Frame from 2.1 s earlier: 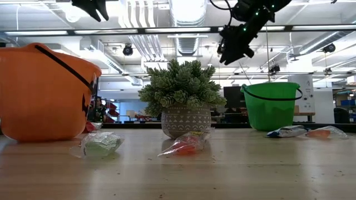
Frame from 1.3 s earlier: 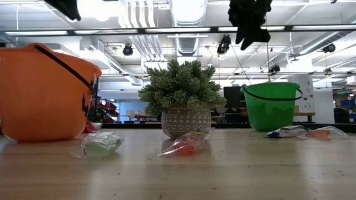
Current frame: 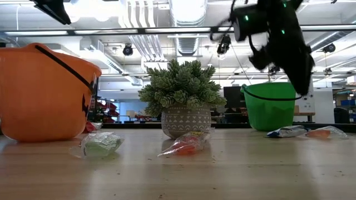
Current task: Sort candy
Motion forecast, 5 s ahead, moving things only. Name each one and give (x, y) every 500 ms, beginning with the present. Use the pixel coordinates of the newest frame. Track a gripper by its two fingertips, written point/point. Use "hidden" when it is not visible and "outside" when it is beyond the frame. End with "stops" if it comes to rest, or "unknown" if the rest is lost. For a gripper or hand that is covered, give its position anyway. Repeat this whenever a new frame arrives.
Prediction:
orange candy in clear wrapper: (325, 133) (325, 133) (329, 131) (331, 125) (312, 92) (259, 47) hidden hidden hidden hidden hidden
robot's left gripper: (67, 23)/(70, 24) (66, 24)/(70, 24) (67, 23)/(70, 23) (68, 23)/(71, 23) (76, 21)/(78, 19) (91, 7)/(92, 3) outside outside outside outside outside
robot's right gripper: (302, 91)/(305, 94) (322, 117)/(325, 118) (338, 131)/(342, 131) (349, 135)/(350, 135) (324, 97)/(324, 97) (242, 41)/(242, 41) (190, 11)/(190, 12) outside outside stops

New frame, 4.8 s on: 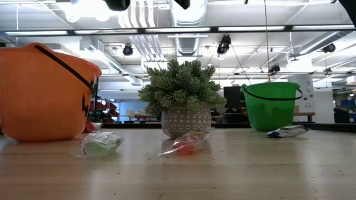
orange candy in clear wrapper: hidden hidden hidden (104, 17) (65, 24) hidden hidden hidden hidden hidden hidden
robot's left gripper: outside outside outside (111, 18)/(111, 18) (63, 20)/(63, 20) (63, 22)/(59, 17) (73, 35)/(69, 28) (85, 47)/(85, 46) (87, 66)/(92, 67) (93, 89)/(99, 90) (87, 107)/(94, 108)
robot's right gripper: outside outside outside outside/(168, 9) (183, 11)/(187, 22) (181, 14)/(187, 25) (181, 26)/(187, 33) (182, 46)/(186, 51) (194, 61)/(197, 63) (201, 66)/(204, 68) (204, 73)/(207, 75)

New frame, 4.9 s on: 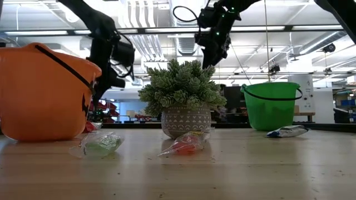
robot's left gripper: (88, 103)/(94, 105) (87, 110)/(94, 112) (75, 107)/(81, 109) (75, 111)/(81, 113) (85, 117)/(91, 118) (86, 109)/(91, 110) (85, 107)/(91, 107) (80, 111)/(90, 111) (82, 121)/(92, 123) (80, 128)/(91, 129) (89, 128)/(98, 129)

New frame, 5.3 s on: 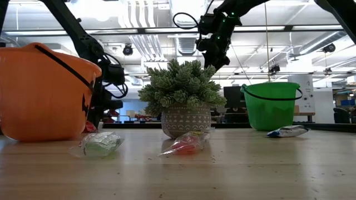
blue and white wrapped candy: (97, 127) (100, 106) (110, 82) (117, 50) (117, 25) (122, 19) (123, 22) (123, 21) (123, 13) hidden hidden
robot's left gripper: (92, 129)/(93, 129) (99, 112)/(99, 112) (109, 86)/(109, 86) (118, 54)/(118, 53) (118, 24)/(118, 24) (126, 21)/(126, 21) (127, 21)/(127, 21) (128, 23)/(128, 22) (126, 19)/(123, 9) (111, 7)/outside (106, 9)/outside
robot's right gripper: (205, 77)/(208, 79) (204, 74)/(207, 77) (175, 45)/(177, 53) (148, 12)/(148, 24) (132, 10)/(136, 22) (126, 9)/(129, 21) (122, 14)/(125, 24) (123, 17)/(124, 17) (123, 11)/(124, 11) (123, 2)/(123, 3) outside

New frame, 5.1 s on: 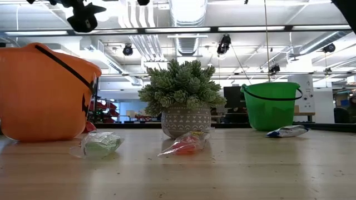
robot's left gripper: (106, 9)/outside outside outside outside outside outside outside outside outside outside outside
robot's right gripper: outside outside outside outside outside outside outside outside outside outside outside/(150, 4)

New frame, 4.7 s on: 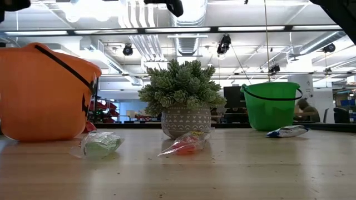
robot's right gripper: outside outside/(156, 3) outside outside outside (212, 2)/(213, 12) outside/(220, 4) (239, 8)/(242, 20) (284, 12)/(288, 24) (344, 11)/(346, 24) outside

